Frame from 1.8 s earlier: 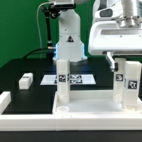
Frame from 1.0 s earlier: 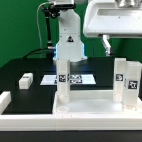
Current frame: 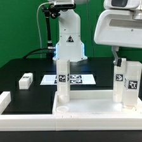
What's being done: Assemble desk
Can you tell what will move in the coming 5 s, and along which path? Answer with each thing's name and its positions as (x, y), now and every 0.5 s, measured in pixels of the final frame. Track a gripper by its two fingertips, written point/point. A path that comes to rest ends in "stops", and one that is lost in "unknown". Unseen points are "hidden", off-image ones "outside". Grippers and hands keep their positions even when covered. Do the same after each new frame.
white table leg with markers: (132, 85) (132, 85) (132, 86) (133, 86) (133, 86) (134, 86) (134, 86) (132, 86) (129, 87) (130, 87) (130, 87)
gripper: (122, 66)/outside (129, 67)/(141, 69) (128, 67)/(138, 69) (132, 67)/(136, 69) (127, 67)/(139, 71) (120, 73)/outside (123, 75)/outside (128, 75)/outside (119, 75)/(127, 77) (125, 75)/(129, 77) (125, 75)/outside

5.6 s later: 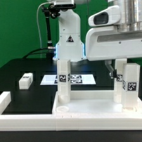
gripper: (119, 77)/outside (122, 77)/outside (126, 76)/(137, 78) (128, 77)/(132, 79) (124, 75)/outside (116, 78)/outside (120, 82)/(141, 79) (125, 79)/(136, 80) (126, 80)/(130, 83) (126, 77)/outside (124, 78)/outside

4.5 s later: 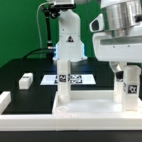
gripper: (126, 77)/outside (124, 78)/outside (124, 80)/outside (125, 78)/(138, 79) (126, 77)/(133, 80) (117, 78)/outside (114, 81)/outside (124, 80)/outside (124, 78)/(136, 78) (125, 77)/(132, 79) (123, 76)/(141, 79)

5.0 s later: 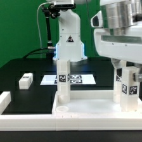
white table leg with markers: (130, 89) (130, 89) (130, 89) (130, 90) (130, 90) (130, 90) (128, 90) (124, 89) stops
white square tabletop: (99, 104) (99, 104) (99, 104) (99, 104) (99, 104) (99, 104) (95, 102) (91, 103) stops
gripper: (123, 76)/(141, 79) (118, 78)/outside (120, 82)/outside (125, 81)/(138, 80) (125, 80)/(136, 82) (128, 79)/(135, 82) (131, 79)/(131, 82) (129, 78)/(127, 84) (115, 59)/(116, 62) (112, 59)/(113, 62) (79, 53)/(84, 52)

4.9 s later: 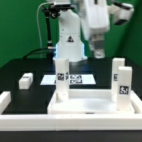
gripper: (90, 56)/(93, 55) (68, 52)/(80, 49) (36, 59)/(54, 56) (24, 61)/(45, 58) (9, 71)/(30, 70) (11, 72)/(31, 71) (10, 75)/(30, 72) (11, 77)/(30, 74) (11, 78)/(29, 77) (13, 80)/(31, 79) (17, 82)/(34, 81)

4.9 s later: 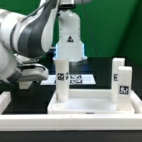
white table leg with markers: (26, 81) (27, 81) (27, 79) (24, 69) (19, 62) (16, 58) (15, 58) (17, 54) (43, 62) (46, 65) (49, 69)
gripper: (17, 82)/(34, 81) (20, 82)/(30, 81) (21, 82)/(29, 81) (19, 63)/(27, 62) (19, 62)/(28, 60) (7, 51)/(17, 50) (11, 44)/(22, 44) (4, 41)/(16, 41) (44, 50)/(56, 49) (45, 50)/(57, 49) (42, 52)/(54, 52)

